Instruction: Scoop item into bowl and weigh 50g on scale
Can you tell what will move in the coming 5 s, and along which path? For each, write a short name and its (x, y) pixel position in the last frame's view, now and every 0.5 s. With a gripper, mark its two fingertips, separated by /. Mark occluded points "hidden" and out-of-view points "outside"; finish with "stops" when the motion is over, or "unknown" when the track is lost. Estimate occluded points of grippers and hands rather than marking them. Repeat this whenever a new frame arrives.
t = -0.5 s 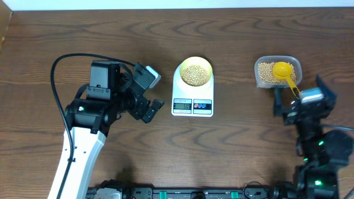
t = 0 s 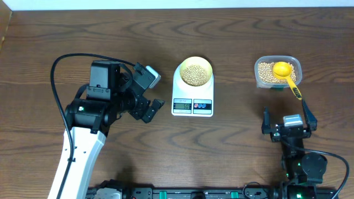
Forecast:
robot's left gripper: (142, 83)/(162, 103) (142, 83)/(162, 103) (142, 83)/(162, 103) (142, 83)/(162, 103) (142, 83)/(162, 103) (142, 83)/(162, 103) (131, 72)/(157, 90) (105, 89)/(136, 97) (98, 106)/(128, 108) (98, 111)/(127, 112) (97, 111)/(127, 112)

